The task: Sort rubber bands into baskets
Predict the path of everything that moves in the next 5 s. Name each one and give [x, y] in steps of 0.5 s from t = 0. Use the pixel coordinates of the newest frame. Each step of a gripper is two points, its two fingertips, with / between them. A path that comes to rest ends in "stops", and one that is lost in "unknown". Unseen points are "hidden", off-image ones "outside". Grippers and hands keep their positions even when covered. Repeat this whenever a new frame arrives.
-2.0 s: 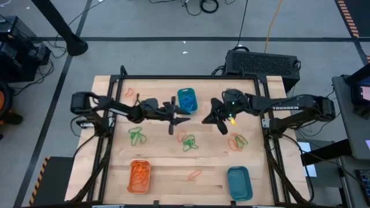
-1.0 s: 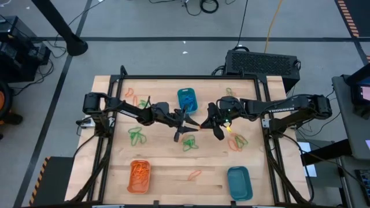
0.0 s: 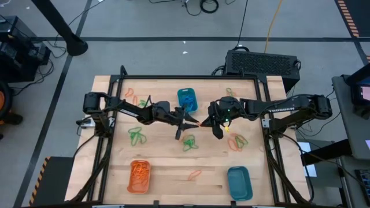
orange rubber band: [199, 124] [191, 129] [183, 134] [179, 137] [142, 170] stops
robot's left gripper: [199, 123]/[199, 127] [199, 125]/[199, 125] [196, 125]/[196, 125] [161, 150]/[161, 150] [138, 169]/[138, 169] [138, 169]/[138, 171] [139, 167]/[140, 171] [157, 169]/[157, 173] [180, 143]/[179, 150] [189, 146]/[187, 153] [189, 156]/[186, 162]
robot's right gripper: [201, 125]/[201, 125] [201, 126]/[201, 125] [206, 131]/[204, 124] [209, 137]/[206, 128] [208, 138]/[205, 128] [208, 138]/[205, 128] [208, 137]/[205, 127] [208, 138]/[205, 129] [217, 150]/[218, 141] [230, 146]/[236, 139] [230, 142]/[237, 136]

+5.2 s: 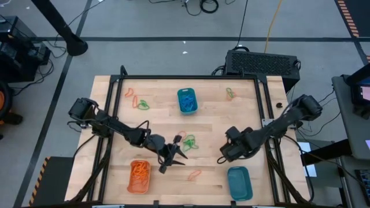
orange rubber band: hidden hidden hidden hidden hidden [195, 154] [193, 152] [193, 152] [193, 152] hidden [144, 168]
robot's left gripper: [188, 159]/[185, 165] [188, 161]/[185, 167] [192, 153]/[190, 159] [193, 151]/[191, 157] [195, 146]/[193, 153] [196, 145]/[193, 156] [200, 146]/[197, 159] [200, 148]/[197, 159] [198, 154]/[198, 155] [191, 155]/[191, 156] [146, 168]/[146, 168]
robot's right gripper: [229, 144]/[237, 138] [228, 144]/[235, 139] [226, 144]/[231, 141] [226, 144]/[227, 144] [201, 151]/[201, 151] [196, 155]/[196, 155] [192, 152]/[192, 152] [192, 149]/[192, 149] [192, 150]/[192, 149] [198, 158]/[199, 150] [198, 159]/[199, 151]

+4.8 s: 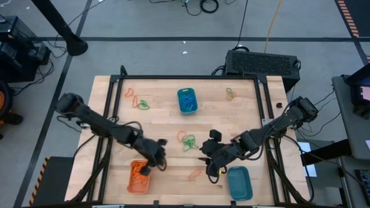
robot's left gripper: [165, 167]/[165, 167] [139, 169]/[139, 169] [140, 167]/[138, 172] [143, 167]/[141, 174] [165, 145]/[163, 153] [168, 129]/[167, 135] [167, 133]/[165, 140] stops
robot's right gripper: [199, 158]/[200, 150] [196, 158]/[197, 150] [197, 159]/[198, 151] [200, 157]/[202, 149] [225, 137]/[229, 132] [227, 104]/[232, 100] [223, 99]/[228, 96] [225, 100]/[229, 97] [226, 100]/[229, 98] [226, 99]/[226, 99] [226, 87]/[226, 87]

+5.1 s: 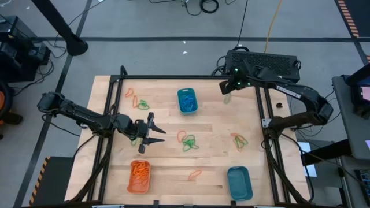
orange rubber band: hidden hidden [189, 136] [184, 143] [183, 143] [183, 144] [175, 151] [158, 163] [142, 170] stops
robot's left gripper: [167, 133]/[165, 141] [172, 132]/[170, 139] [178, 135]/[177, 142] [183, 136]/[181, 148] [185, 141]/[183, 150] [184, 145]/[184, 146] [183, 147]/[183, 147] [157, 166]/[157, 167] [142, 171]/[142, 172] [143, 168]/[141, 173] [148, 145]/[146, 150]
robot's right gripper: [226, 86]/[226, 86] [197, 113]/[197, 113] [187, 142]/[187, 142] [184, 146]/[184, 146] [183, 146]/[183, 146] [183, 146]/[183, 146] [185, 146]/[185, 142] [189, 150]/[188, 145] stops

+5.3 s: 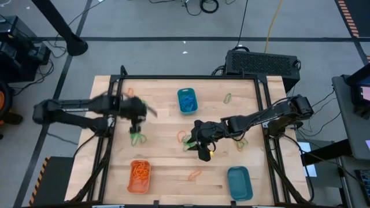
orange rubber band: hidden hidden hidden hidden hidden hidden [142, 122] hidden hidden [141, 174] [140, 174]
robot's left gripper: [145, 117]/[145, 120] [134, 101]/[136, 103] [133, 102]/[135, 108] [134, 105]/[136, 111] [134, 109]/[134, 109] [136, 116]/[136, 116] [139, 137]/[139, 137] [136, 163]/[136, 163] [136, 178]/[136, 179] [138, 174]/[136, 178] [165, 145]/[164, 149]
robot's right gripper: [188, 149]/[187, 144] [190, 157]/[190, 151] stops

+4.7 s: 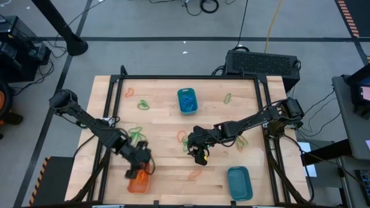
robot's left gripper: [147, 165]/[146, 170] [173, 136]/[172, 140] [182, 139]/[181, 142] [180, 140]/[179, 144] [180, 141]/[180, 143] [170, 142]/[170, 142] [146, 166]/[146, 166] [138, 180]/[138, 180] [138, 179]/[138, 180] [141, 174]/[139, 179] [171, 159]/[168, 165]
robot's right gripper: [188, 154]/[188, 148] [193, 156]/[194, 151] [196, 161]/[196, 156] [197, 161]/[197, 156] [196, 161]/[196, 155] [196, 161]/[196, 155] [194, 158]/[194, 153] [192, 157]/[192, 151] [192, 157]/[193, 151] [194, 157]/[195, 151] [229, 143]/[232, 138]

